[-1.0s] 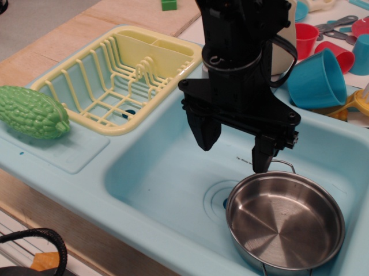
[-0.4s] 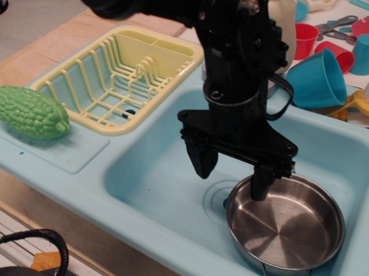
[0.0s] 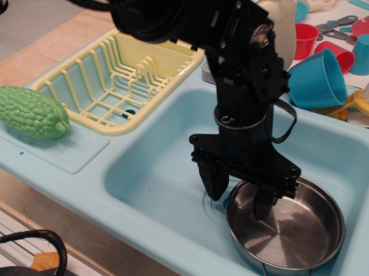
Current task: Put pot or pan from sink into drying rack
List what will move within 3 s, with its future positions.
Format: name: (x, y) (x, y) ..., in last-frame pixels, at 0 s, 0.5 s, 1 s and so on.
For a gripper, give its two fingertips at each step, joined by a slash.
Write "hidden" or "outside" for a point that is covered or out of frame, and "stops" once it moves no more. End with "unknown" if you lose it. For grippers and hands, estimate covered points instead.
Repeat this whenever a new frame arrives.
stainless steel pot: (284, 224) (271, 199) (258, 175) (204, 100) (140, 52) (104, 44) (105, 70)
black robot gripper: (216, 200)/(261, 219) (209, 184)/(236, 196) (202, 168)/(212, 173) (152, 99)/(161, 103) (96, 59)/(103, 63) (65, 46)/(75, 50) (66, 49)/(86, 52)

